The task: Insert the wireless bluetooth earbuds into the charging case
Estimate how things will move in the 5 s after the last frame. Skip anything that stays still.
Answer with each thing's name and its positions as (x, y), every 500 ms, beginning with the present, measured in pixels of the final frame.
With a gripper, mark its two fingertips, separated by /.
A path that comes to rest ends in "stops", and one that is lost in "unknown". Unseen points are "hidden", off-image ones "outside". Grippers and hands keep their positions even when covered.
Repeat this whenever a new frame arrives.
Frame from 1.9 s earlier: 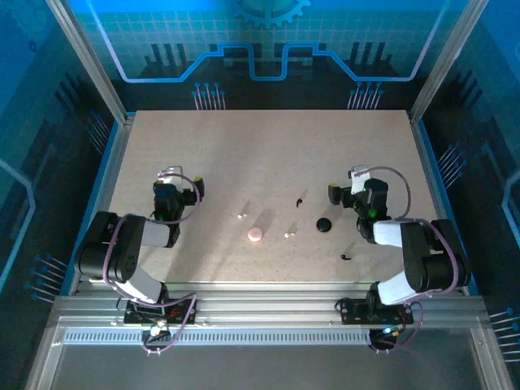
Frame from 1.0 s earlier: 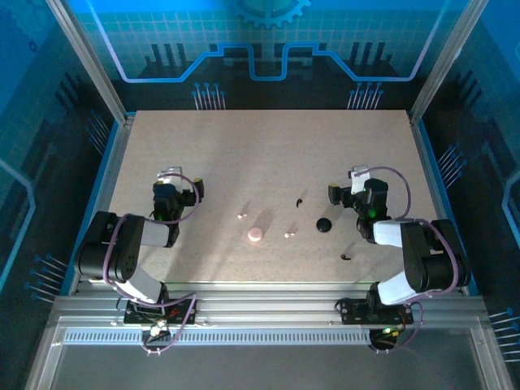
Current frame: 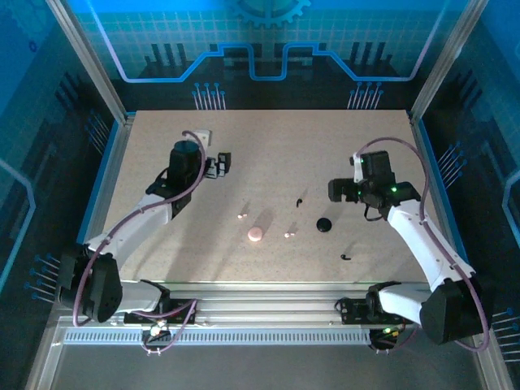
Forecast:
black round charging case: (324, 225) (324, 225) (324, 225) (324, 225) (323, 224) (318, 219) (311, 212) (292, 199) (278, 196) (271, 195) (270, 195)
robot's left gripper: (196, 150)/(224, 154) (204, 180)/(228, 179) (208, 190)/(231, 188) (206, 189)/(228, 186) (206, 188)/(227, 185) (212, 188)/(230, 185) (233, 183)/(246, 187) (255, 195)/(263, 206) (264, 194)/(270, 207) (264, 193)/(270, 203) (265, 193)/(269, 199)
robot's right gripper: (335, 189)/(364, 187) (327, 221)/(350, 226) (318, 216)/(337, 224) (316, 220)/(334, 227) (316, 222)/(331, 228) (321, 222)/(333, 229) (314, 208)/(324, 216) (290, 192)/(298, 198) (272, 188)/(280, 195) (266, 190)/(274, 197) (264, 190)/(272, 197)

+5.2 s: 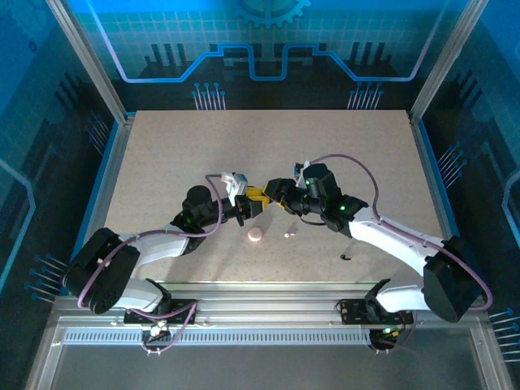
black round charging case: (270, 195) (269, 197) (272, 201) (276, 205) (277, 212) (277, 217) (280, 215) (284, 210) (286, 206) (282, 205) (280, 205)
robot's left gripper: (265, 194)/(268, 198) (266, 196)/(268, 199) (267, 199)/(268, 202) (271, 203)/(272, 206) (273, 211)/(274, 214) (274, 216)/(274, 220) (273, 212)/(274, 223) (273, 200)/(275, 217) (276, 199)/(277, 217) (278, 201)/(279, 215) (279, 203)/(279, 211)
robot's right gripper: (265, 190)/(272, 196) (262, 187)/(274, 197) (285, 184)/(300, 184) (293, 211)/(298, 194) (289, 216)/(287, 198) (284, 220)/(282, 212) (283, 218)/(281, 213) (294, 208)/(294, 204) (293, 206)/(293, 203) (287, 209)/(287, 206) (287, 207)/(287, 204)

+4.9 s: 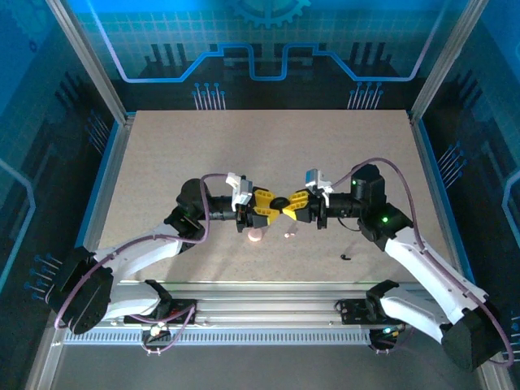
robot's left gripper: (279, 202)/(279, 212) (279, 203)/(279, 212) (279, 206)/(279, 211) (278, 213)/(278, 218) (278, 214)/(278, 219) (278, 212)/(278, 222) (278, 209)/(278, 221) stops
robot's right gripper: (286, 207)/(287, 204) (287, 205)/(287, 203) (287, 207)/(288, 202) (293, 208)/(294, 192) (285, 223)/(284, 208) (284, 217)/(284, 212) (285, 215)/(284, 210) (285, 213)/(284, 208) (284, 214)/(282, 198) (287, 202)/(287, 188) (291, 195)/(293, 181)

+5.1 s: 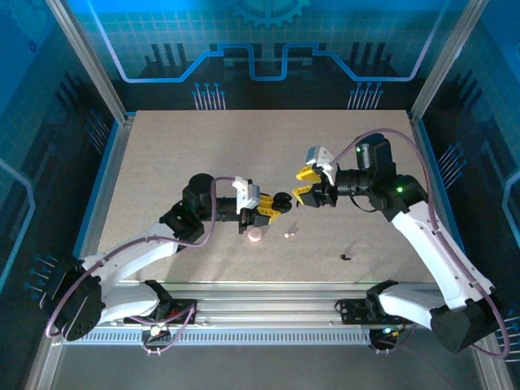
black round charging case: (282, 202) (271, 202) (266, 200) (255, 194) (238, 185) (235, 184) (235, 185) (234, 185) (234, 185) (234, 186) (240, 191)
robot's left gripper: (279, 207)/(279, 212) (269, 207)/(270, 211) (264, 208)/(266, 212) (253, 198)/(255, 201) (236, 190)/(239, 192) (234, 190)/(237, 192) (234, 190)/(237, 192) (234, 192)/(237, 194) (233, 191)/(236, 193) (232, 192)/(235, 194) (239, 196)/(242, 199)
robot's right gripper: (294, 191)/(298, 178) (318, 207)/(329, 204) (341, 242)/(354, 247) (321, 213)/(333, 217) (299, 196)/(308, 199) (296, 197)/(304, 199) (296, 198)/(304, 200) (297, 201)/(304, 202) (297, 202)/(304, 203) (298, 202)/(304, 203) (295, 197)/(299, 198)

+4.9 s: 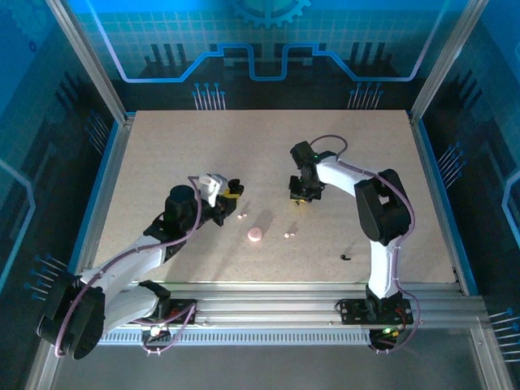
black round charging case: (236, 188) (257, 206) (280, 216) (292, 217) (296, 210) (297, 206) (297, 203) (297, 200) (297, 197) (297, 193) (297, 191)
robot's left gripper: (235, 193)/(238, 196) (252, 209)/(255, 212) (278, 223)/(280, 227) (289, 222)/(291, 225) (293, 215)/(295, 219) (294, 211)/(297, 215) (294, 208)/(297, 212) (295, 204)/(297, 207) (295, 201)/(298, 205) (297, 197)/(299, 201) (297, 195)/(300, 198)
robot's right gripper: (295, 198)/(300, 199) (297, 205)/(301, 206) (310, 205)/(313, 206) (314, 201)/(317, 202) (312, 196)/(316, 197) (309, 194)/(313, 195) (303, 196)/(306, 196) (301, 193)/(304, 193) (299, 191)/(303, 191) (300, 186)/(303, 186) (300, 182)/(303, 181)

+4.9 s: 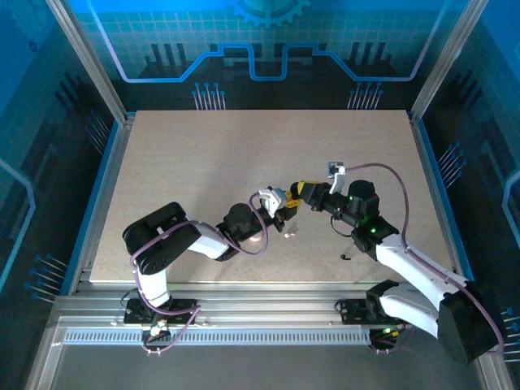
black round charging case: (297, 191) (297, 189) (298, 187) (298, 186) (298, 185) (299, 185) (300, 184) (301, 182) stops
robot's left gripper: (296, 196)/(299, 200) (297, 195)/(300, 198) (299, 192)/(301, 195) (299, 191)/(301, 194) (299, 191)/(301, 194) (299, 190)/(302, 193) (301, 189)/(304, 192) (302, 189)/(305, 192) (302, 188)/(305, 191) stops
robot's right gripper: (300, 184)/(303, 183) (300, 178)/(303, 177) (300, 178)/(303, 177) (301, 179)/(304, 178) (302, 179)/(305, 178) (304, 180)/(307, 180) (305, 179)/(308, 179) (304, 179)/(307, 179) (302, 178)/(305, 177) (302, 177)/(306, 176) (306, 176)/(309, 175)

